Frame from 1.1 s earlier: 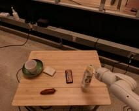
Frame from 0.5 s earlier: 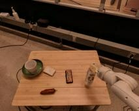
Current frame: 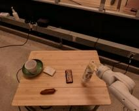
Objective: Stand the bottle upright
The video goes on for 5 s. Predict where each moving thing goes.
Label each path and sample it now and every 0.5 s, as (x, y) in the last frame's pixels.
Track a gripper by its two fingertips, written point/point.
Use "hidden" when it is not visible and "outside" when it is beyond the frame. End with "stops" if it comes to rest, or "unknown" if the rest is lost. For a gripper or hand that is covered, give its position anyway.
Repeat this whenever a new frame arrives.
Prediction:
white labelled bottle: (88, 73) (88, 72) (83, 72) (79, 74) (79, 76) (79, 78) (78, 81) (78, 83) (77, 82) stops
robot's right gripper: (92, 64)/(91, 64) (92, 64)/(91, 64) (86, 65)/(85, 65) (81, 68)/(81, 68) (82, 69)/(81, 69) (82, 71)/(81, 71) (81, 73)/(79, 74) (82, 72)/(74, 79) (83, 72)/(71, 82) (83, 73)/(72, 83) (84, 73)/(73, 83)

